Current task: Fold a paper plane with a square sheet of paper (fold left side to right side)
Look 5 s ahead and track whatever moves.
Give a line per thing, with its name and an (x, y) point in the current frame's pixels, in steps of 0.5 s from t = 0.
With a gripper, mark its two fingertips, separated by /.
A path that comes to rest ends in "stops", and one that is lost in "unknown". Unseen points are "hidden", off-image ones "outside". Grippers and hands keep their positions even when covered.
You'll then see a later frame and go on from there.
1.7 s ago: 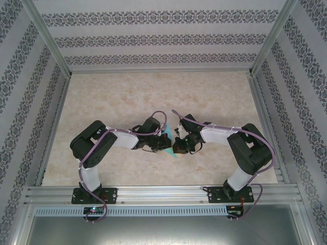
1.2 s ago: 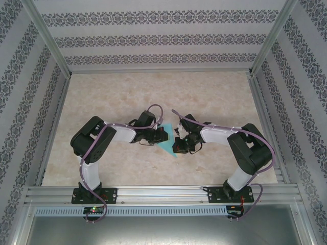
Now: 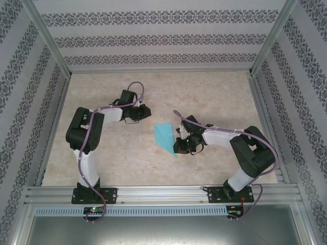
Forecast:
folded turquoise paper: (166, 138) (166, 137) (166, 137) (167, 125) (167, 105) (168, 101) (169, 100) (170, 99) (171, 103) (171, 113) (172, 123)
robot's left gripper: (150, 115)/(151, 114) (151, 129)/(157, 126) (159, 135)/(165, 132) (170, 126)/(171, 126) (169, 99)/(169, 99) (168, 81)/(168, 81) (169, 83)/(169, 83) (170, 86)/(170, 86) (154, 96)/(160, 92) (120, 104)/(131, 101) (113, 110)/(125, 107)
robot's right gripper: (175, 152)/(175, 152) (174, 133)/(182, 134) (175, 137)/(182, 137) (186, 134)/(196, 138) (189, 125)/(195, 131) (177, 117)/(179, 120) (175, 107)/(175, 109) (175, 109)/(176, 111) (177, 115)/(178, 115) (177, 123)/(178, 122) (181, 127)/(182, 125)

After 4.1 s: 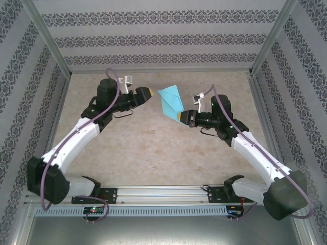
folded turquoise paper: (172, 104) (171, 115) (172, 125) (174, 134) (175, 138) (176, 138) (175, 140) (173, 142) (170, 143) stops
robot's left gripper: (146, 97)/(153, 93) (116, 108)/(128, 105) (113, 110)/(125, 108) (116, 114)/(128, 111) (139, 125)/(148, 121) (162, 130)/(170, 126) (170, 128)/(171, 128) (160, 129)/(160, 129) (162, 131)/(162, 131) stops
robot's right gripper: (177, 116)/(178, 117) (178, 124)/(180, 122) (180, 130)/(181, 128) (175, 156)/(180, 142) (178, 140)/(195, 133) (194, 130)/(206, 135) (194, 129)/(206, 134) (180, 127)/(187, 130) (171, 130)/(175, 131) (172, 132)/(174, 132) (174, 134)/(174, 134)

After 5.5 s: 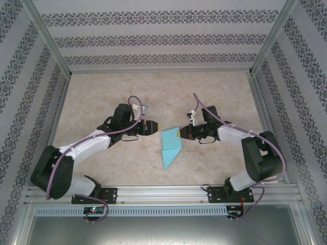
folded turquoise paper: (171, 146) (171, 145) (171, 145) (172, 145) (171, 146) (171, 146) (173, 146) (174, 144) (175, 142) (176, 139) (177, 137)
robot's left gripper: (152, 126)/(159, 127) (148, 134)/(157, 138) (156, 147)/(165, 154) (166, 155)/(175, 162) (171, 152)/(179, 158) (168, 153)/(174, 157) (170, 155)/(171, 156) (173, 154)/(173, 154) (175, 150)/(176, 150) (179, 145)/(179, 145) (178, 145)/(178, 145)
robot's right gripper: (178, 135)/(178, 135) (178, 134)/(178, 134) (179, 135)/(179, 135) (180, 135)/(180, 135) (179, 136)/(179, 136) (179, 136)/(179, 136) (179, 136)/(179, 136) (190, 120)/(198, 123) (194, 137)/(203, 141) (184, 135)/(190, 138) (178, 134)/(184, 137)

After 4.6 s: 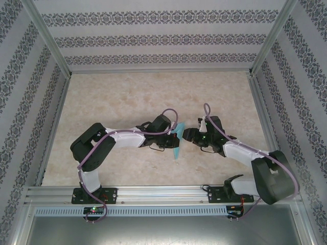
robot's right gripper: (183, 135)/(189, 138) (178, 134)/(184, 137) (177, 135)/(183, 138) (177, 134)/(183, 138) (175, 127)/(184, 132) (172, 126)/(181, 131) (172, 127)/(181, 132) (172, 127)/(181, 132) (173, 127)/(182, 131) (177, 130)/(178, 131) (175, 134)/(176, 135)

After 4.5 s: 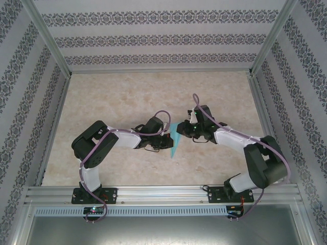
robot's right gripper: (177, 130)/(178, 131) (175, 135)/(176, 135) (176, 135)/(177, 136) (177, 136)/(179, 137) (177, 136)/(179, 137) (177, 136)/(179, 137) (178, 136)/(179, 137) (178, 133)/(178, 134) (175, 139)/(176, 139) (180, 135)/(181, 136) (186, 128)/(187, 129)

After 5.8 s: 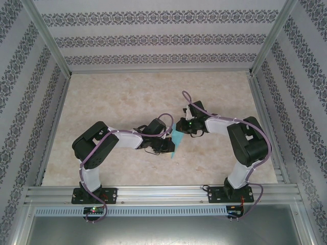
robot's left gripper: (174, 151)/(175, 151) (174, 151)/(175, 151) (174, 151)/(175, 150) (174, 150)/(175, 150) (175, 146)/(177, 146) (177, 151)/(179, 151) (174, 152)/(177, 152) (174, 153)/(176, 152) (171, 154)/(173, 154) (166, 158)/(168, 158) (155, 134)/(162, 133)
robot's right gripper: (177, 129)/(178, 129) (183, 127)/(184, 127) (188, 122)/(189, 122) (178, 131)/(179, 131) (178, 134)/(179, 134) (178, 134)/(179, 134) (179, 134)/(180, 134) (179, 134)/(180, 134) (179, 134)/(180, 134) (178, 133)/(180, 134) (180, 126)/(190, 128)

